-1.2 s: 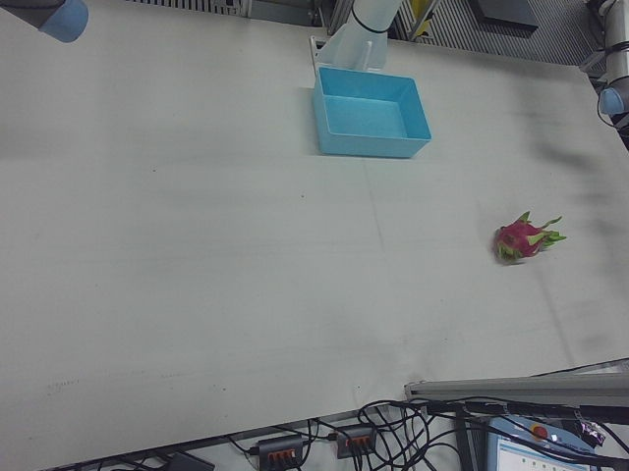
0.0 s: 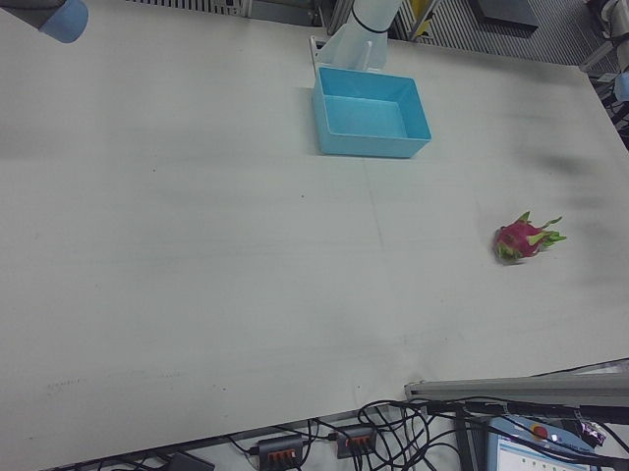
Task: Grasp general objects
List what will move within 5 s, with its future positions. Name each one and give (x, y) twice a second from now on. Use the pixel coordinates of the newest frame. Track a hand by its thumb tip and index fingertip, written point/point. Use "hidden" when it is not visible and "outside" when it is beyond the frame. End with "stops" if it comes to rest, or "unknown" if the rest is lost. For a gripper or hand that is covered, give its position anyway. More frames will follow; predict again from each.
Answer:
pink dragon fruit: (523, 239) (523, 239) (523, 239) (522, 238) (519, 236) (517, 230) (515, 222) (513, 214) (510, 209) (504, 170) (491, 104)
white five-fingered robot hand: outside outside (529, 200)/(529, 256) (526, 201)/(524, 256) (521, 203)/(517, 256) (520, 200)/(516, 248) (521, 196)/(516, 237) (522, 192)/(517, 226) (523, 189)/(513, 216) (520, 154)/(506, 172) (508, 93)/(491, 99)

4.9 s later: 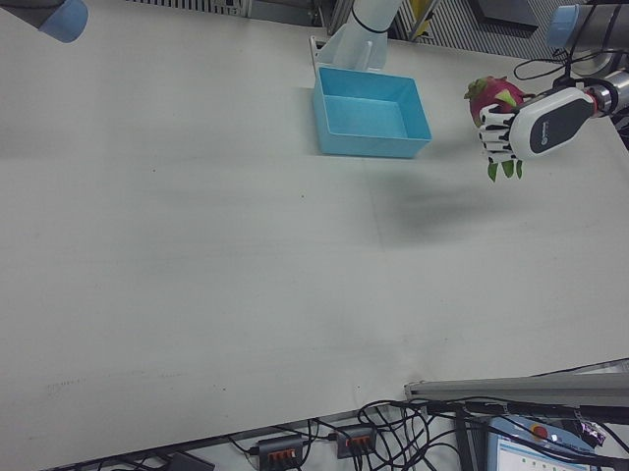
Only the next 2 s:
pink dragon fruit: (496, 110) (453, 57) (418, 33) (397, 62) (376, 91)
white five-fingered robot hand: (513, 99)/(496, 106) (468, 48)/(453, 50) (440, 21)/(425, 22) (441, 41)/(424, 47) (442, 60)/(423, 72)

